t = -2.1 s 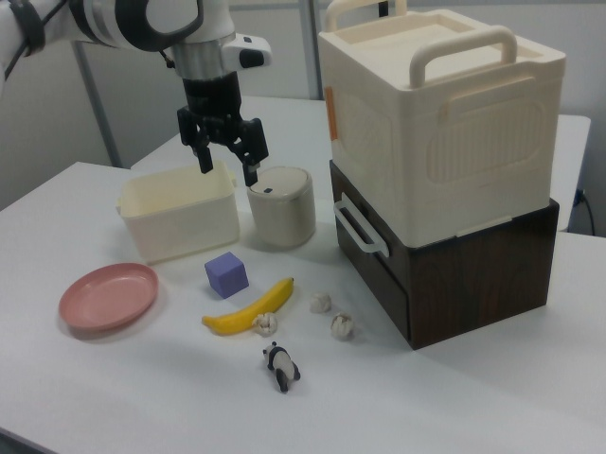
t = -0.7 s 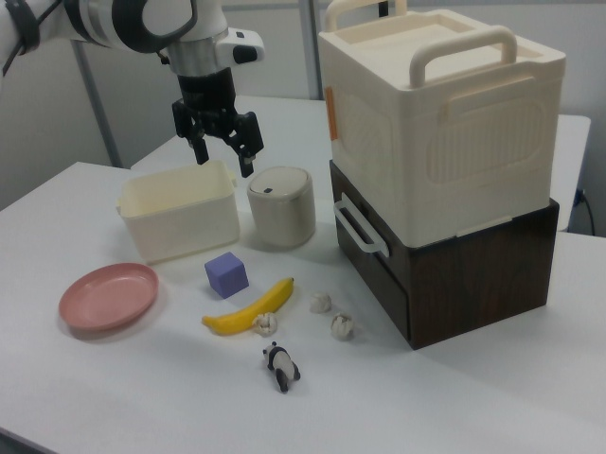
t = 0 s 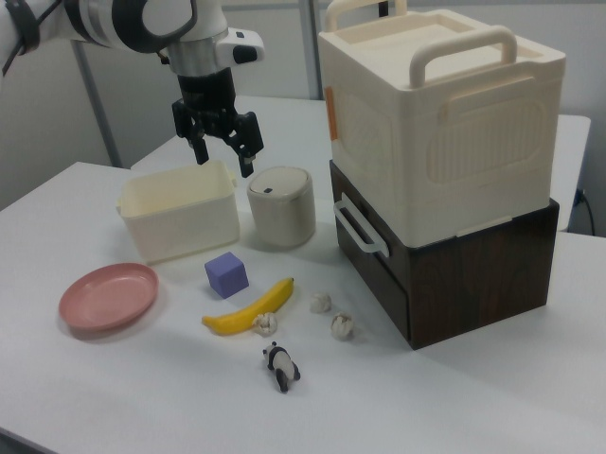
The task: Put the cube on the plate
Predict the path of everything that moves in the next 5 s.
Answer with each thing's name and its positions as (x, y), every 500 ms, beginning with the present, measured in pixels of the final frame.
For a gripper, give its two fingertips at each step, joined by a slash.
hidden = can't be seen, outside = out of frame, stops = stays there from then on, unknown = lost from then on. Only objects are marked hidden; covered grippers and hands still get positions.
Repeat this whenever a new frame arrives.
gripper: (247, 174)/(206, 163) (247, 179)/(206, 167) (246, 186)/(206, 174) (242, 186)/(201, 174) (234, 179)/(193, 168) (236, 179)/(195, 167) (235, 180)/(195, 169) (229, 190)/(189, 180) (220, 213)/(186, 202) (227, 248)/(197, 235) (238, 278)/(209, 266)

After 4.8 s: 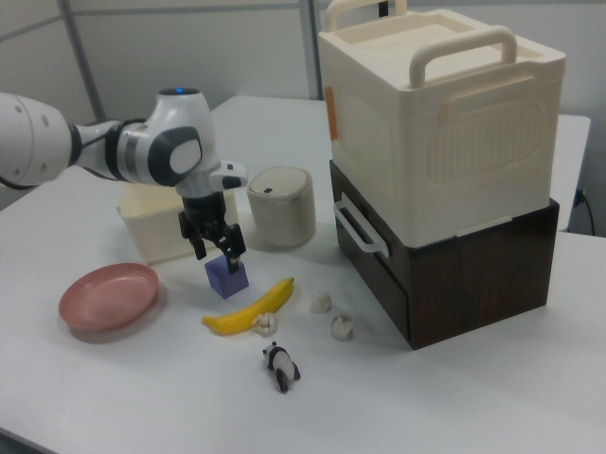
purple cube: (226, 275) (221, 273) (216, 271) (182, 270) (128, 270) (85, 272) (96, 282) (100, 287) stops
gripper: (233, 271)/(204, 259) (238, 285)/(210, 272) (232, 287)/(216, 280) (166, 262)/(148, 256) (101, 263)/(84, 257) (94, 280)/(75, 274) (113, 278)/(91, 269) (129, 259)/(106, 248) (132, 214)/(108, 200) (201, 202)/(171, 188) (245, 201)/(211, 184)

